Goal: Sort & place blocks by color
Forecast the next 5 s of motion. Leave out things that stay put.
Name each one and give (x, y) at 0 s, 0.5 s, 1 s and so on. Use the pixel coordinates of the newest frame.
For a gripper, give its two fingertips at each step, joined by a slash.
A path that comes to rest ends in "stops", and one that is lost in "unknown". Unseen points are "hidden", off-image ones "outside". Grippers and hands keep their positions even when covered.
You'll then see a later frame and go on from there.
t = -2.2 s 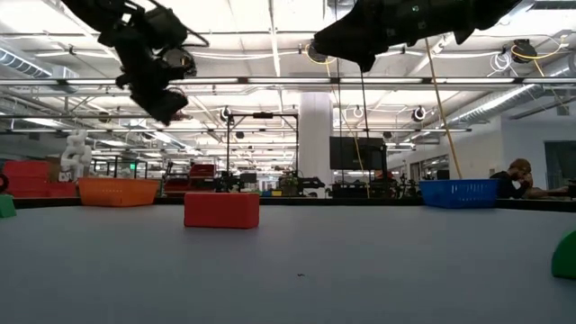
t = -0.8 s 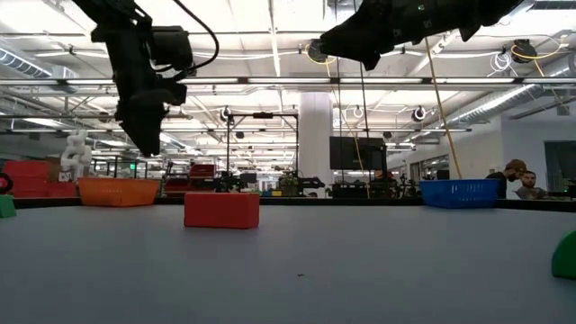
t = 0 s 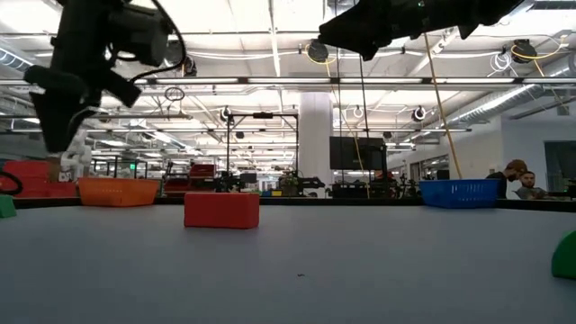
green triangular block: (4, 206) (4, 206) (4, 206) (4, 206) (4, 206) (4, 206) (97, 182) (224, 125) (304, 78) (312, 64) (319, 50)
robot's left gripper: (61, 151)/(52, 153) (26, 170)/(12, 172) outside (18, 203)/outside outside outside (63, 198)/(53, 199) (236, 140)/(235, 136) (308, 91)/(309, 89) (316, 72)/(318, 74) (325, 65)/(325, 62)
robot's right gripper: (321, 29)/(321, 37) (321, 28)/(320, 36) (321, 28)/(320, 36) (321, 29)/(321, 37) (321, 29)/(321, 37) (321, 29)/(321, 37) (321, 29)/(320, 37) (354, 42)/(352, 48) (359, 32)/(362, 42) (335, 47)/(344, 58) (322, 32)/(327, 47)

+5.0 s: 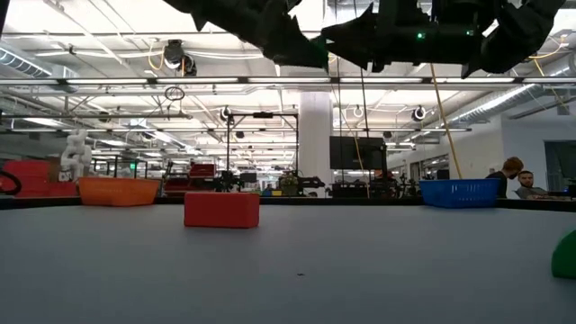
green triangular block: (319, 50) (322, 47) (325, 43) (359, 41) (441, 44) (491, 45) hidden hidden hidden hidden hidden
robot's left gripper: (325, 65)/(325, 62) (329, 55)/(330, 50) (332, 48)/(333, 41) (322, 67)/(326, 54) (280, 79)/(285, 70) (277, 82)/(279, 76) (274, 86)/(276, 80) (274, 87)/(276, 82) (274, 88)/(275, 83) (272, 89)/(274, 83) (247, 100)/(241, 92)
robot's right gripper: (322, 32)/(327, 47) (322, 20)/(325, 38) (324, 18)/(324, 29) (323, 31)/(323, 36) (373, 43)/(364, 58) outside/(561, 70) outside outside outside outside (496, 127)/(451, 151)

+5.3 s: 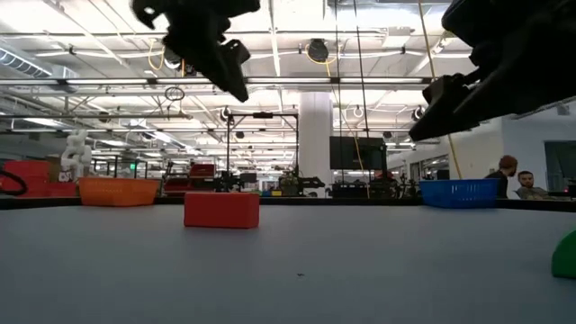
red rectangular block: (221, 210) (225, 209) (229, 209) (233, 209) (269, 156) (305, 104) (327, 73) (329, 74) (340, 95) (392, 116) (432, 137)
robot's left gripper: (247, 99)/(231, 89) (242, 143)/(223, 135) (236, 208)/(212, 209) (252, 207)/(241, 211) (304, 151)/(301, 149) (336, 67)/(336, 57) (336, 66)/(337, 57) (335, 63)/(337, 55) (298, 105)/(318, 107) (274, 87)/(288, 86) (272, 93)/(286, 92)
robot's right gripper: (452, 120)/(413, 137) (453, 114)/(415, 132) (449, 115)/(412, 132) (435, 116)/(405, 131) (371, 62)/(361, 83) (337, 37)/(334, 57) (335, 41)/(333, 55) (332, 50)/(332, 57) (337, 76)/(341, 77) (384, 110)/(392, 106) (432, 131)/(440, 127)

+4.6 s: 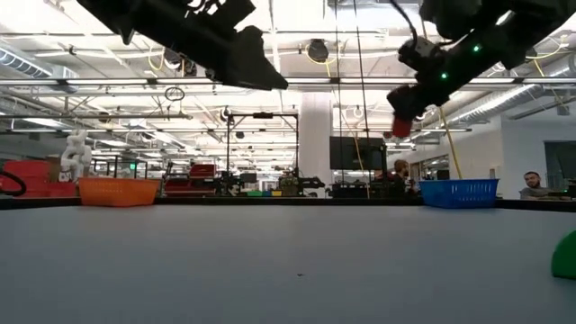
red rectangular block: (403, 121) (439, 141) (452, 184) (452, 184) (448, 186) (444, 186) (433, 185) (433, 186) (434, 188) (436, 193) (437, 193)
robot's right gripper: (395, 111)/(403, 107) (436, 137)/(445, 133) (440, 144)/(460, 135) (413, 151)/(429, 150) (436, 175)/(454, 175) (431, 169)/(448, 168) (419, 168)/(432, 170) (391, 149)/(402, 158) (417, 169)/(434, 170) (423, 157)/(440, 155) (430, 184)/(446, 180)

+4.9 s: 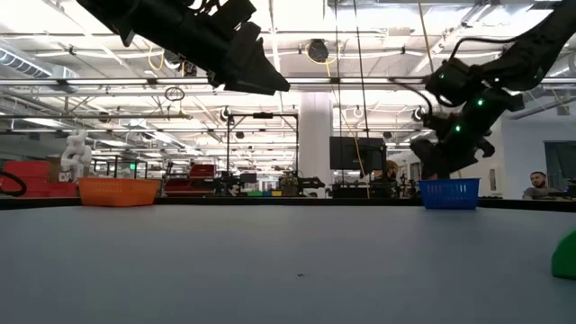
red rectangular block: (436, 193) (441, 193) (446, 191) (451, 190) (453, 188) (453, 188) (453, 188) (454, 189) (458, 194) stops
blue plastic basket: (449, 193) (452, 193) (457, 193) (462, 192) (465, 191) (465, 191) (465, 191) (466, 191) (469, 193) stops
robot's right gripper: (422, 176)/(438, 174) (432, 173)/(447, 170) (431, 163)/(447, 161) (451, 188)/(467, 183) (421, 143)/(435, 147) (448, 152)/(464, 154) (479, 153)/(496, 152) (496, 177)/(507, 176) (475, 173)/(484, 172) (424, 143)/(428, 147) (440, 158)/(440, 159)

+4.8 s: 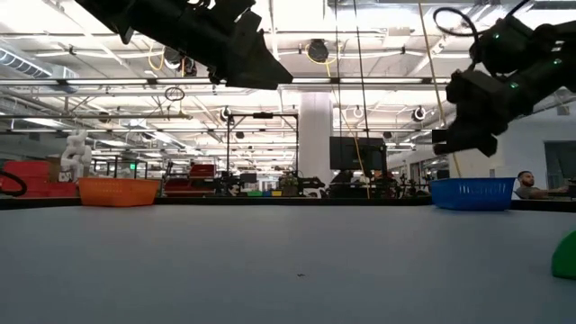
blue plastic basket: (472, 193) (472, 193) (471, 193) (462, 193) stops
robot's left gripper: (278, 85)/(292, 80) (278, 85)/(292, 79) (278, 85)/(292, 79) (278, 86)/(292, 81) (278, 86)/(292, 81) (270, 100)/(279, 99) (191, 82)/(178, 51) (81, 128)/(52, 84) outside outside outside
robot's right gripper: (433, 146)/(434, 149) (462, 180)/(462, 180) (487, 195)/(487, 195) (470, 178)/(470, 178) (480, 179)/(480, 179) (461, 174)/(461, 174) (407, 111)/(407, 111) (408, 71)/(400, 84) (422, 16)/(394, 52) outside/(363, 19) outside/(354, 27)

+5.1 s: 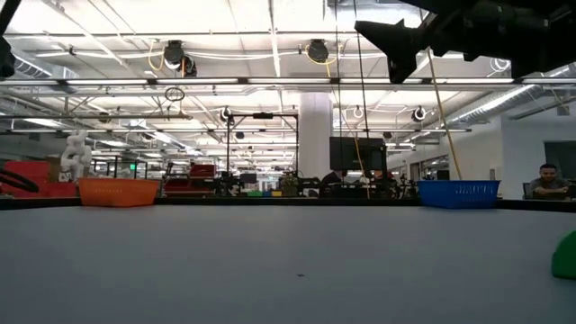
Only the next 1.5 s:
robot's left gripper: outside (86, 130)/(76, 121) outside outside
robot's right gripper: outside/(354, 28) outside/(354, 28) outside/(355, 0) (326, 28)/(323, 55)

